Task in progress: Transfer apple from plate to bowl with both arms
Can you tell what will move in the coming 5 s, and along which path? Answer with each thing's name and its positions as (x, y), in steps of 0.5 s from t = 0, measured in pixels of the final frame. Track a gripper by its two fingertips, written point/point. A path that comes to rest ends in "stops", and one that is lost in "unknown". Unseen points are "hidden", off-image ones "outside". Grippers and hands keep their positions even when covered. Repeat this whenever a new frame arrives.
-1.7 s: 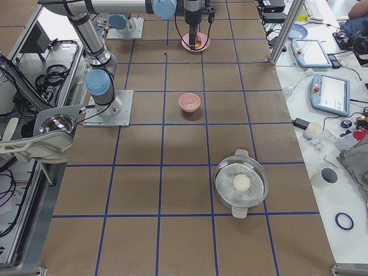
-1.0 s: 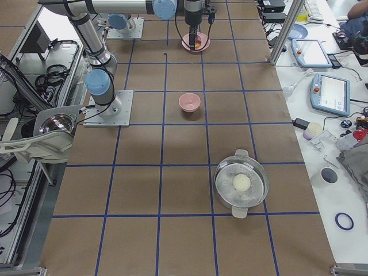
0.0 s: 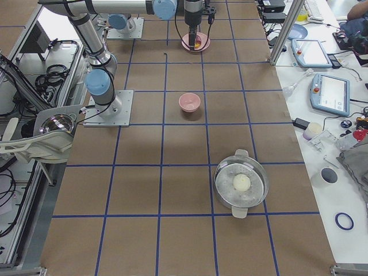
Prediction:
pink bowl: (189, 102) (189, 102) (189, 102) (189, 102) (189, 102) (189, 102) (189, 102) (189, 102) (189, 102) (189, 101) (188, 87)
robot's left gripper: outside outside outside outside outside (202, 5)/(204, 12) (201, 22)/(203, 29) (198, 32)/(200, 40) (197, 35)/(199, 43) stops
robot's right gripper: (194, 39)/(192, 50) (193, 40)/(192, 51) (193, 40)/(192, 51) (194, 40)/(192, 51) (194, 41)/(192, 52) (197, 51)/(195, 61) (201, 78)/(201, 90) (195, 99)/(195, 112) (191, 105)/(190, 117) (189, 111)/(189, 114) (189, 102)/(189, 103)

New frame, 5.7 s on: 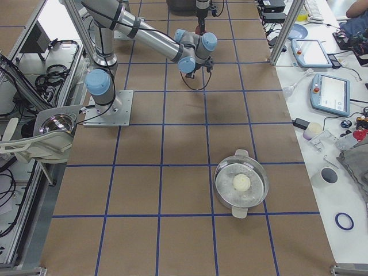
red-yellow apple: (200, 30) (202, 29) hidden hidden hidden (190, 52) (188, 58) (187, 63) (187, 65) stops
robot's left gripper: (200, 31)/(201, 37) (202, 30)/(203, 36) (201, 31)/(203, 37) (199, 32)/(201, 38) (196, 39)/(198, 46) (190, 50)/(192, 56) (188, 56)/(189, 62) (187, 60)/(189, 67) (187, 61)/(188, 68) (187, 57)/(188, 66) (196, 38)/(197, 46)
robot's right gripper: (187, 77)/(187, 77) (185, 74)/(185, 75) (185, 71)/(184, 75) (192, 67)/(191, 78) (194, 61)/(194, 73) (191, 54)/(191, 65) (192, 51)/(192, 63) (194, 47)/(194, 58) stops

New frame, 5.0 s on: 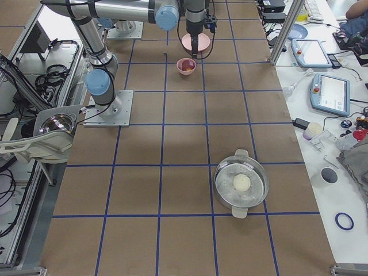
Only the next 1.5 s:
robot's left gripper: (196, 37)/(197, 45) (199, 10)/(200, 17) outside/(200, 0) outside

